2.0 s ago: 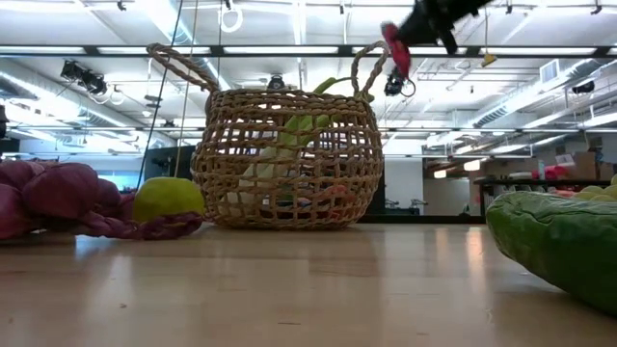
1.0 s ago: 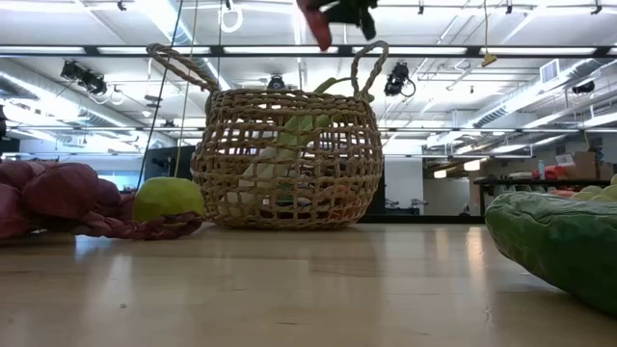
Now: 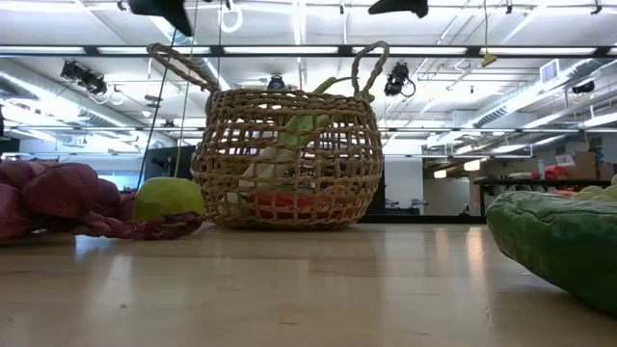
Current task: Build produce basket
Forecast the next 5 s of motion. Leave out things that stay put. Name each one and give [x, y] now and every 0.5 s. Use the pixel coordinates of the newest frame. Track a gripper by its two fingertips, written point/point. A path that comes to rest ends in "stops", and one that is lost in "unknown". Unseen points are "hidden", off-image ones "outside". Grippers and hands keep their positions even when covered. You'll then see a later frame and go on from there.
green apple: [169, 205] [169, 205] [169, 205] [162, 205] [152, 204] [151, 203] [159, 203] [159, 203] [159, 200] [173, 202] [182, 203]
robot's left gripper: [190, 36]/[209, 2] [178, 115]/[201, 97] [143, 164]/[154, 178] [166, 175]/[178, 191] [154, 188]/[162, 204] [149, 170]/[156, 178] [217, 91]/[230, 84] [143, 146]/[156, 148] [132, 185]/[145, 196] [132, 209]/[149, 221] [153, 210]/[174, 217]
robot's right gripper: outside/[368, 11] outside/[385, 18] outside/[388, 16] outside/[389, 18] [385, 1]/[392, 24] [385, 9]/[394, 30] [386, 8]/[394, 30] [395, 15]/[402, 37] stops

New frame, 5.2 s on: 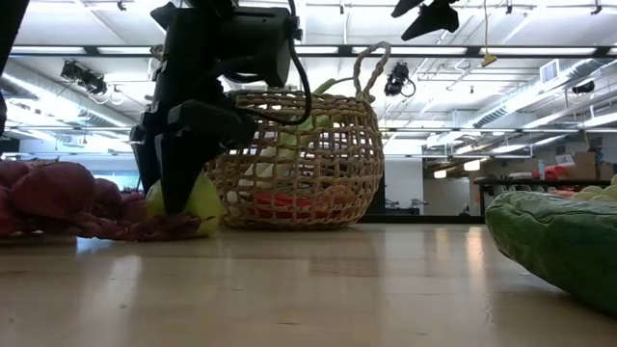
green apple: [184, 203] [245, 132] [263, 89] [281, 45] [229, 155] [226, 193] stops
robot's left gripper: [155, 210]/[172, 215] [212, 142]/[241, 127] [283, 23]/outside [267, 46]/[288, 33] [268, 59]/[284, 50] [275, 42]/[291, 29] outside outside outside outside outside
robot's right gripper: [393, 16]/[402, 38] [393, 16]/[401, 38] [393, 16]/[401, 38] [393, 14]/[402, 38] [387, 13]/[398, 36] [385, 12]/[397, 36] [396, 18]/[406, 43] [440, 25]/[442, 56] [490, 41]/[498, 75] [585, 18]/[602, 60] outside

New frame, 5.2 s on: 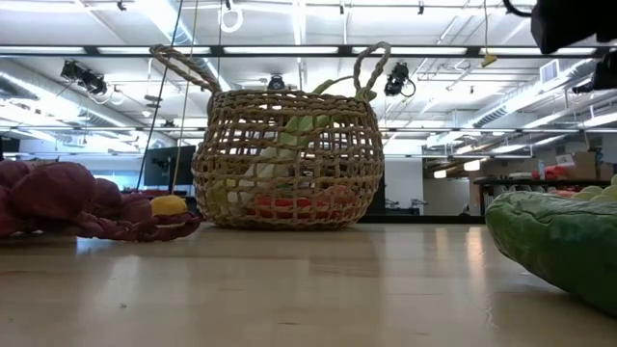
black block: hidden hidden hidden hidden hidden [535, 93] [452, 15] [463, 34] [511, 65] hidden hidden
robot's right gripper: outside outside/[589, 151] outside/[568, 185] outside/[587, 224] outside/[600, 224] [561, 104]/[537, 122] outside [455, 28]/[445, 42] outside/[557, 141] outside/[596, 205] outside/[595, 230]

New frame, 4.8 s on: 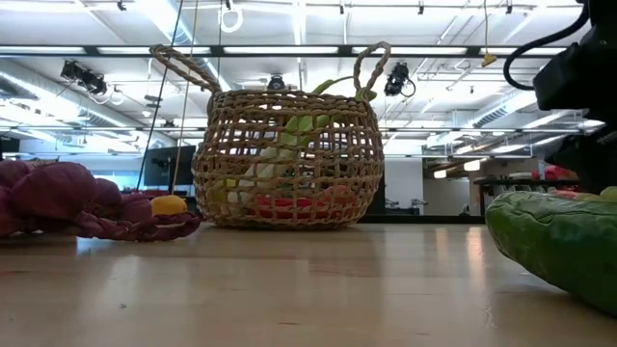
red chili pepper: [291, 207] [291, 207] [291, 207] [291, 207] [291, 207] [291, 207] [291, 207] [291, 207] [306, 208] [330, 210] [355, 211]
green apple: [228, 196] [228, 196] [228, 196] [228, 196] [228, 196] [228, 196] [228, 196] [228, 196] [246, 195] [275, 195] [304, 195]
woven basket: [288, 159] [288, 159] [288, 159] [288, 159] [288, 159] [288, 159] [288, 159] [288, 159] [308, 156] [342, 152] [376, 147]
green grape bunch: [605, 207] [600, 206] [592, 194] [585, 182] [437, 40] [371, 5] [335, 12] [316, 80] [332, 127] [370, 159] [409, 191]
pale green leafy vegetable: [283, 151] [283, 151] [283, 151] [283, 151] [283, 151] [283, 151] [283, 151] [283, 153] [301, 151] [329, 147] [358, 144]
robot's right gripper: outside/[605, 226] outside/[593, 224] outside outside [458, 50]/[446, 72] outside/[361, 14] [335, 18]/[340, 31] [294, 36]/[304, 48] outside/[333, 22] outside/[383, 13] [311, 52]/[324, 77]

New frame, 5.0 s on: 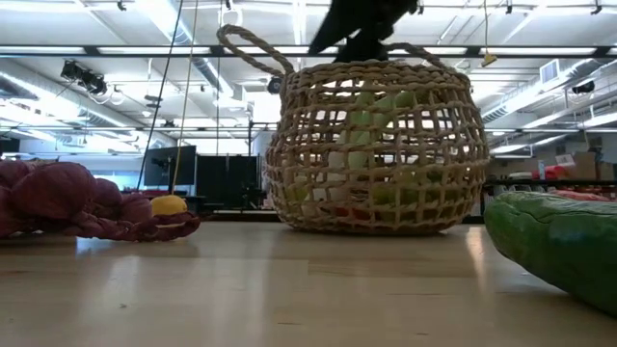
red chili pepper: [355, 211] [351, 205] [355, 201] [357, 206] [340, 200] [324, 198] [309, 201] [292, 201] [288, 198] [291, 200] [277, 194]
green apple: [304, 195] [304, 195] [306, 195] [308, 198] [293, 197] [285, 196] [286, 195] [283, 194] [283, 191] [283, 193] [281, 188]
woven basket: [376, 147] [370, 146] [370, 144] [374, 145] [357, 140] [345, 137] [342, 136] [335, 133] [328, 126] [333, 131] [328, 117]
green grape bunch: [409, 191] [401, 185] [407, 181] [411, 186] [390, 176] [373, 173] [362, 178] [342, 180] [330, 173] [342, 177] [316, 162]
pale green leafy vegetable: [358, 144] [357, 143] [362, 141] [363, 143] [339, 137] [325, 134] [324, 133] [316, 132] [312, 122] [312, 127] [310, 114]
robot's left gripper: outside outside outside [328, 70]/[343, 55] [284, 129]/[298, 124] [270, 119]/[286, 116] [272, 120]/[288, 116] [276, 118]/[293, 113] [263, 119]/[279, 116] [258, 120]/[272, 118] [255, 120]/[267, 119]
robot's right gripper: [311, 52]/[324, 77] [320, 18]/[333, 49] outside/[354, 27] outside/[377, 12] outside outside/[408, 15] outside outside outside outside outside

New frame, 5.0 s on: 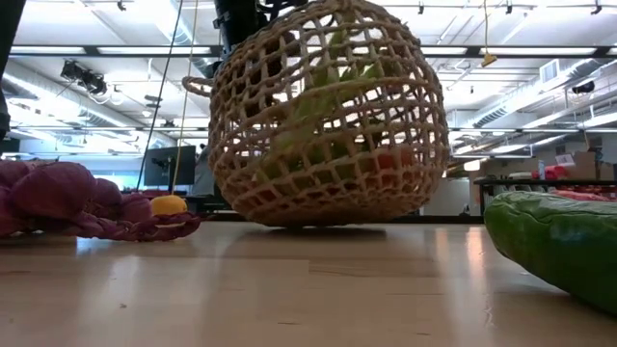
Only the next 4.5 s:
red chili pepper: [277, 194] [277, 196] [278, 198] [279, 201] [293, 199] [310, 195] [311, 193] [308, 191] [304, 189] [291, 170]
green apple: [281, 188] [283, 188] [284, 188] [285, 188] [279, 193] [271, 198] [272, 199] [275, 198] stops
woven basket: [328, 117] [331, 120] [332, 122] [332, 123] [323, 123] [310, 122] [311, 120] [316, 118] [321, 116] [308, 113]
green grape bunch: [316, 162] [321, 170] [327, 171] [332, 173] [340, 162] [348, 147] [348, 146] [345, 149] [342, 151] [328, 132]
pale green leafy vegetable: [310, 114] [315, 118] [318, 119] [321, 121] [309, 124] [295, 127] [293, 124] [294, 120] [296, 116] [293, 110]
robot's left gripper: [255, 120]/[267, 119] [256, 119]/[268, 117] [254, 119]/[267, 117] [257, 118]/[271, 115] [263, 119]/[278, 115] [246, 175]/[262, 174] [267, 155]/[282, 151] [261, 157]/[276, 155] [256, 159]/[270, 157] [238, 164]/[252, 163]

